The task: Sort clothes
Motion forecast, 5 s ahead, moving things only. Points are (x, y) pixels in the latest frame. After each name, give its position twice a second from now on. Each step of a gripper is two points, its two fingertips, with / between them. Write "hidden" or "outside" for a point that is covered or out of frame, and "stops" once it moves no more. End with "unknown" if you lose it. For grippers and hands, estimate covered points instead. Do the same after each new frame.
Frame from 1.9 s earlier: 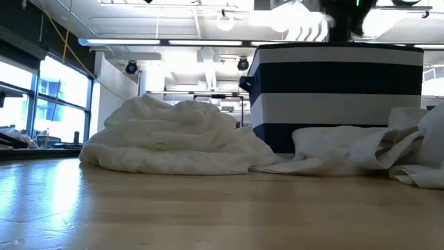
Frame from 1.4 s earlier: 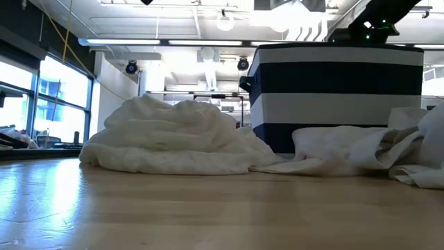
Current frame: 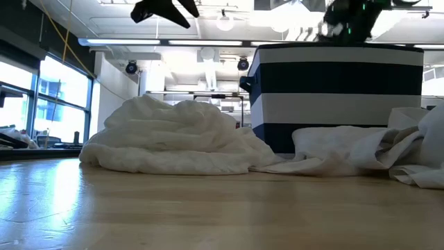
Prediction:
thin white cloth: (376, 151) (376, 151) (376, 151) (373, 152) (370, 144) (365, 97) (298, 60) (276, 39) (312, 43) (301, 51) (303, 53)
robot's left gripper: (189, 27)/(197, 18) (191, 28)/(197, 19) (191, 27)/(197, 19) (191, 26)/(196, 16) (190, 26)/(196, 16) (191, 25)/(198, 14) (198, 18)/(205, 7) (203, 13)/(209, 1) stops
robot's right gripper: (324, 82)/(331, 85) outside outside/(424, 10) (418, 103)/(371, 113) outside/(414, 180) outside outside outside outside (297, 64)/(297, 65) (317, 117)/(319, 118)

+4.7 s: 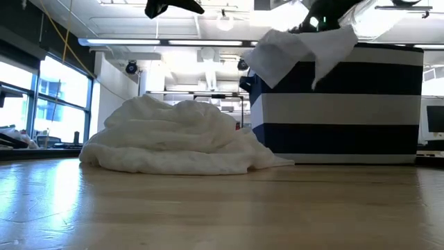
thin white cloth: (302, 53) (304, 53) (299, 58) (294, 64) (296, 56) (296, 56) (296, 53) (296, 50) (296, 50) (295, 45) (295, 44)
robot's left gripper: (203, 13)/(209, 0) (203, 13)/(209, 1) (203, 13)/(209, 1) (203, 13)/(209, 1) (203, 13)/(209, 1) (202, 13)/(209, 1) (202, 13)/(209, 1) (202, 13)/(209, 1) (228, 76)/(231, 74) (265, 23)/(265, 23) (260, 32)/(260, 32)
robot's right gripper: (305, 99)/(306, 99) (317, 92)/(321, 94) (312, 7)/(308, 27) (293, 72)/(297, 84) (291, 47)/(293, 59) (321, 69)/(330, 66) (322, 108)/(328, 108) (321, 91)/(327, 91) (327, 24)/(333, 29) outside/(327, 1) outside/(338, 1)

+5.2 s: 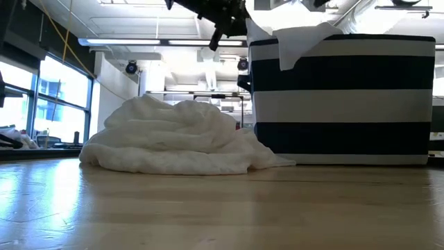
thick white towel: (175, 140) (175, 140) (175, 140) (175, 140) (175, 140) (175, 143) (179, 128) (183, 108) (194, 80) (230, 24) (314, 21)
robot's left gripper: (261, 33)/(261, 33) (260, 34)/(260, 34) (249, 17)/(249, 17) (216, 17)/(216, 17) (169, 89)/(177, 83) (164, 157)/(172, 156) (182, 76)/(183, 75) outside outside outside outside
robot's right gripper: outside/(318, 5) (299, 34)/(298, 35) (296, 41)/(296, 41) (328, 119)/(329, 119) (304, 43)/(313, 48) outside outside outside outside outside outside

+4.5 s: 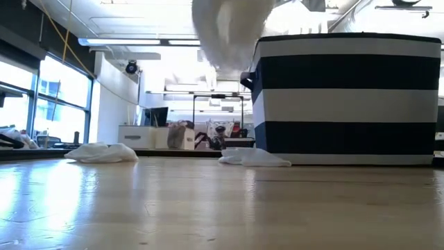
thick white towel: (230, 24) (314, 21) hidden hidden hidden hidden hidden hidden hidden hidden hidden
crumpled white sock: (102, 153) (102, 153) (102, 153) (102, 153) (102, 153) (103, 153) (121, 144) (199, 15) (205, 2) (238, 6) (291, 12)
robot's left gripper: outside outside outside (173, 6)/outside (108, 70)/(124, 67) (89, 148)/(105, 149) (114, 135)/(115, 135) (184, 7)/(184, 7) outside outside outside
robot's right gripper: outside outside (316, 77)/(317, 77) (317, 97)/(322, 100) (307, 11)/(315, 24) outside outside outside outside outside (311, 35)/(311, 35)

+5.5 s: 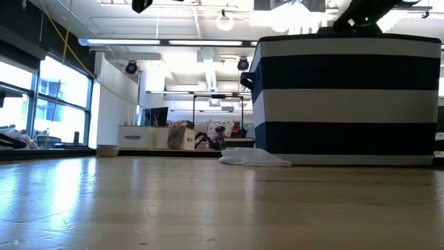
flat white sock: (254, 158) (254, 158) (254, 158) (259, 157) (228, 123) (226, 30) (215, 27) (253, 9) hidden hidden hidden
robot's left gripper: (184, 0)/outside (196, 69)/(203, 62) (235, 138)/(246, 134) (237, 171)/(238, 171) (218, 93)/(218, 93) outside outside outside outside outside (122, 21)/(124, 16)
robot's right gripper: (337, 118)/(339, 119) (315, 40)/(321, 46) outside outside outside outside outside/(218, 2) outside (365, 77)/(365, 77) (365, 62)/(375, 64) (349, 10)/(357, 17)

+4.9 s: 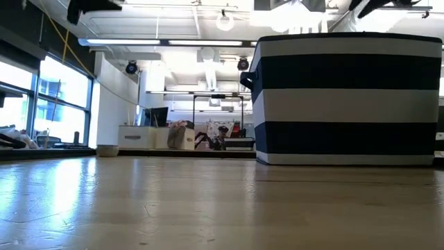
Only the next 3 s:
robot's left gripper: (125, 9)/(127, 2) (127, 59)/(128, 57) (133, 68)/(134, 66) (132, 77)/(133, 75) stops
robot's right gripper: (349, 13)/(357, 20) (351, 13)/(360, 21) outside/(366, 6) outside outside outside/(334, 9) outside/(323, 9)

